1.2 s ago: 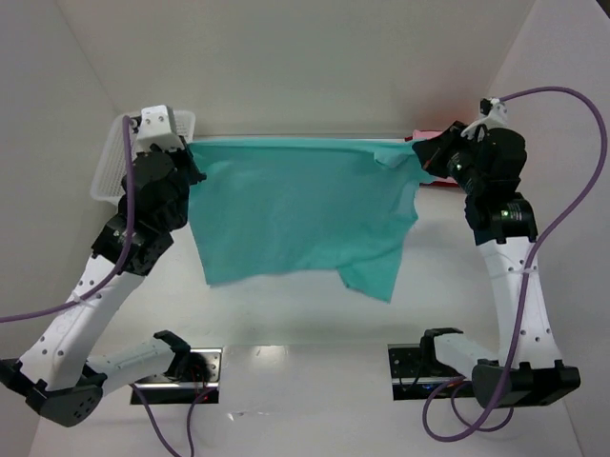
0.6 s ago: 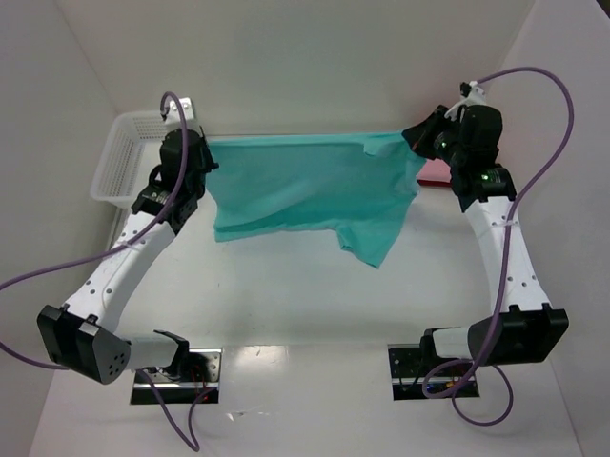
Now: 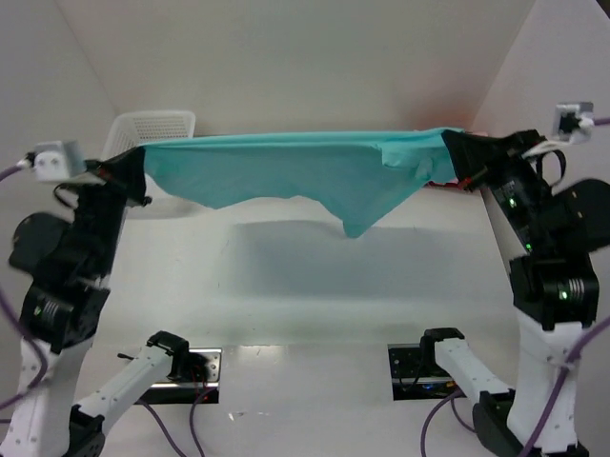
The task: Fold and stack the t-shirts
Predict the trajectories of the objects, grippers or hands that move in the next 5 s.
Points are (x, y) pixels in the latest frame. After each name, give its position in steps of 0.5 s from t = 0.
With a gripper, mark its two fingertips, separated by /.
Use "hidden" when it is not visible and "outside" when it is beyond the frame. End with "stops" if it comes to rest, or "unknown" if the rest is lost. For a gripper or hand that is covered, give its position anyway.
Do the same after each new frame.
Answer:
teal t-shirt: (306, 172) (309, 240) (319, 262) (319, 251) (317, 235) (312, 225) (309, 224) (305, 223) stops
robot's left gripper: (141, 144)/(141, 144) (156, 158)/(156, 158) (198, 190)/(198, 190) (216, 192)/(216, 192) (212, 166)/(212, 166) (213, 162)/(213, 162) (212, 161)/(212, 161) (215, 157)/(215, 157) (209, 162)/(209, 162) stops
robot's right gripper: (450, 128)/(450, 128) (455, 151)/(455, 151) (409, 183)/(409, 183) (399, 179)/(399, 179) (394, 154)/(394, 154) (388, 152)/(388, 152) (372, 155)/(372, 155) (368, 145)/(368, 145) (365, 143)/(379, 148) (362, 148)/(374, 152) (354, 157)/(364, 161)

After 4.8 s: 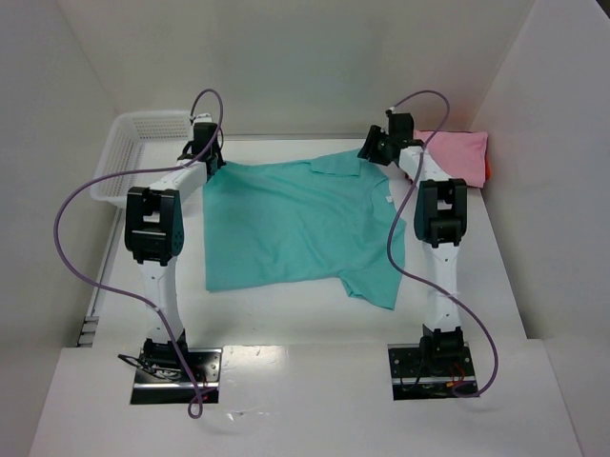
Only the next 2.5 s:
robot's right gripper: (357, 156)/(368, 160) (352, 159)/(362, 163) (352, 159)/(359, 162) (354, 158)/(354, 158) (357, 148)/(357, 148) (368, 133)/(368, 133)

